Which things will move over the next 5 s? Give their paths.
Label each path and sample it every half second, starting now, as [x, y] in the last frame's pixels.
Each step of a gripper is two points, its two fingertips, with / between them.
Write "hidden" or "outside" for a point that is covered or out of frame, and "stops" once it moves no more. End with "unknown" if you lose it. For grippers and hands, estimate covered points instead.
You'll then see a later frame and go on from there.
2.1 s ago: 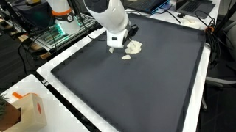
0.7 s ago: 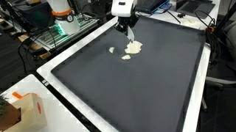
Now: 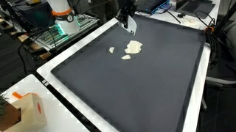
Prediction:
white dough scraper with markers: [128, 25] [129, 18] [133, 8] [134, 8] [135, 7] [134, 13] [134, 24] [135, 33] [135, 37] [134, 38] [131, 39]
gripper: [126, 28]/[126, 28] [127, 22]/[128, 22] [132, 15]/[132, 14] [135, 12]/[134, 11] [135, 12]/[135, 11] [134, 18]/[134, 18] [134, 30]/[134, 29] [135, 37]/[134, 37] [134, 40]/[134, 40] [134, 41]/[134, 40] [132, 42]/[132, 42]

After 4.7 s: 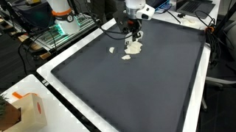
white dough scraper with markers: [134, 38] [130, 39] [126, 40] [125, 41] [129, 40] [134, 39] [137, 38] [136, 38] [133, 37] [137, 30] [140, 19]
gripper: [134, 41]/[133, 41] [131, 42]/[131, 42] [125, 44]/[125, 44] [125, 45]/[125, 44] [128, 44]/[128, 44] [134, 43]/[133, 42] [137, 41]/[137, 41] [136, 41]/[135, 41] [133, 41]/[133, 40] [137, 34]/[137, 34] [139, 24]/[139, 23]

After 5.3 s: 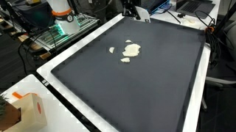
white dough scraper with markers: [140, 15] [135, 15] [132, 16] [132, 17] [133, 20] [133, 26] [131, 31] [130, 36] [131, 39] [133, 43] [133, 44]
gripper: [139, 20]/[139, 19] [133, 20]/[133, 19] [130, 20]/[130, 20] [131, 20]/[131, 20] [130, 22]/[131, 21] [131, 27]/[131, 27] [130, 31]/[131, 31] [130, 35]/[130, 35] [130, 38]/[131, 38] [133, 40]/[133, 40] [134, 42]/[134, 41]

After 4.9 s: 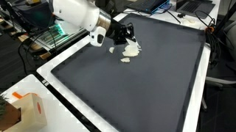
white dough scraper with markers: [133, 44] [131, 44] [128, 42] [124, 40] [121, 37] [120, 33] [122, 30] [120, 30] [118, 30] [118, 33] [118, 37]
gripper: [134, 42]/[134, 41] [133, 42]/[134, 41] [130, 42]/[130, 41] [126, 40]/[127, 40] [121, 42]/[122, 42] [121, 35]/[122, 35] [123, 31]/[123, 31] [121, 32]/[122, 32] [116, 32]/[117, 33] [116, 36]/[116, 36] [116, 39]/[116, 40]

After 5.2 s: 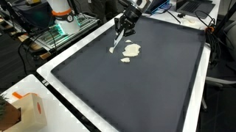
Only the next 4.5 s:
white dough scraper with markers: [118, 39] [121, 40] [123, 40] [124, 40] [124, 40] [125, 40] [128, 37] [132, 33] [135, 26] [135, 20]
gripper: [116, 40]/[116, 41] [118, 42]/[118, 42] [120, 42]/[121, 42] [121, 42]/[122, 42] [122, 41]/[122, 42] [122, 41]/[122, 41] [126, 40]/[126, 40] [130, 36]/[131, 36] [133, 30]/[133, 30] [133, 24]/[133, 24]

